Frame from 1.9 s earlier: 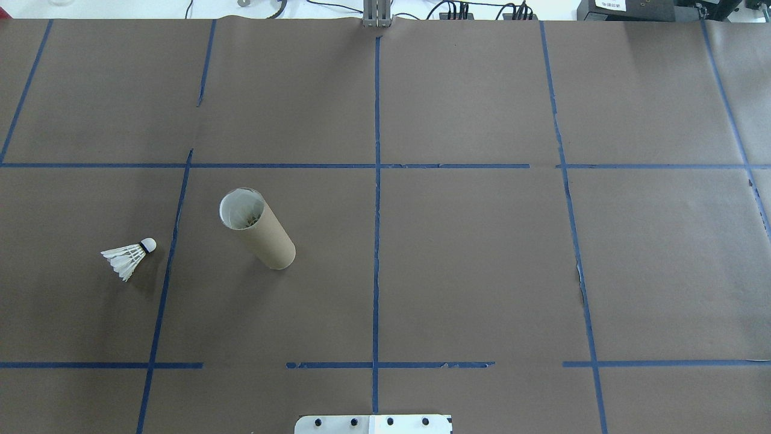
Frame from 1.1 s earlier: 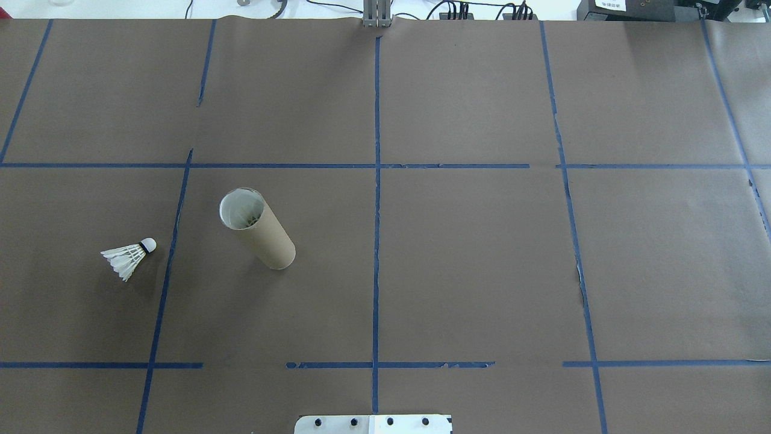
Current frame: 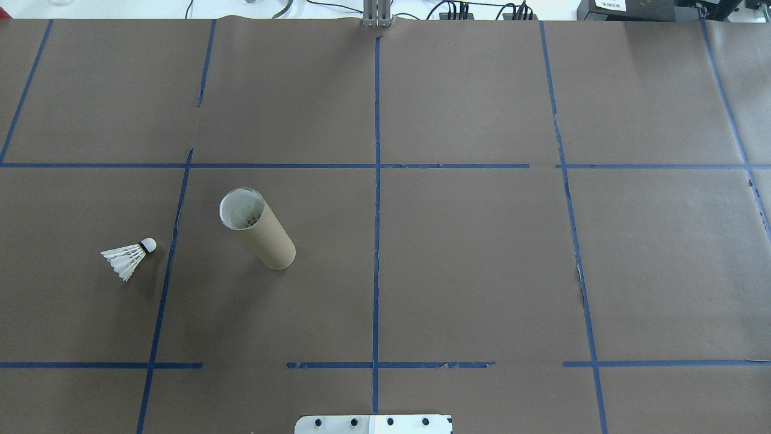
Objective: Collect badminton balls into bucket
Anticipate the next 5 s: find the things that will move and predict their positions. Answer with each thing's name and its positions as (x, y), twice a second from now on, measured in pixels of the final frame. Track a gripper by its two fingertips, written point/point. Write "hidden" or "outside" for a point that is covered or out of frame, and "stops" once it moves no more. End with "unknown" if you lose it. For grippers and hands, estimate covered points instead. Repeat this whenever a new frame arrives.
black robot gripper: outside outside outside outside (74, 228)/(51, 256) (98, 233)/(77, 264) (117, 234)/(96, 268) (126, 230)/(107, 264) (128, 236)/(111, 262) (126, 243)/(117, 255) (120, 260)/(116, 266)

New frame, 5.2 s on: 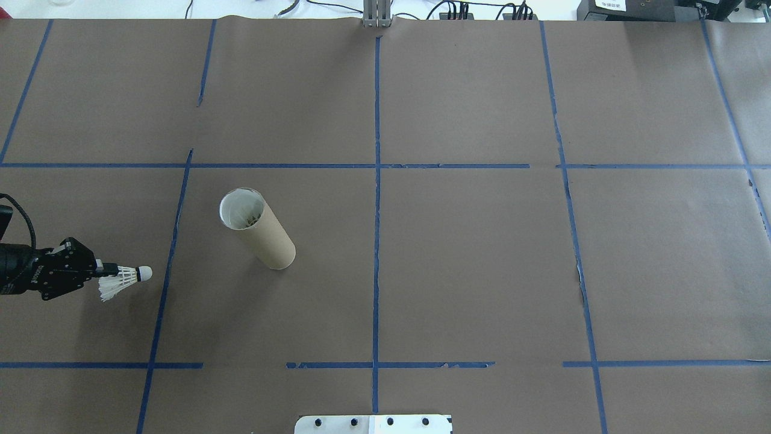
white shuttlecock: (122, 280) (116, 274) (112, 239) (102, 179) (124, 103) (152, 86) (167, 146) (194, 186) (214, 188) hidden hidden
black robot gripper: (117, 268)/(114, 272) (112, 261)/(109, 266) (108, 226)/(106, 230) (100, 166)/(97, 171) (128, 86)/(126, 92) (168, 70)/(165, 76) (194, 139)/(188, 143) (224, 180)/(217, 183) (244, 185)/(236, 188) (247, 184)/(240, 187) (249, 189)/(242, 192)

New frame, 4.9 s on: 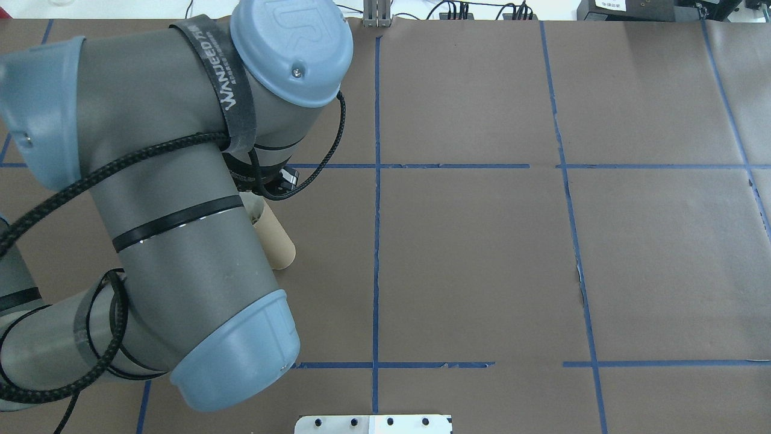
black robot gripper: (248, 188)/(241, 190) (254, 196)/(246, 198) (268, 205)/(248, 201) (277, 201)/(237, 193) (245, 145)/(198, 138) (190, 104)/(152, 98) (29, 54)/(4, 51) outside outside outside outside

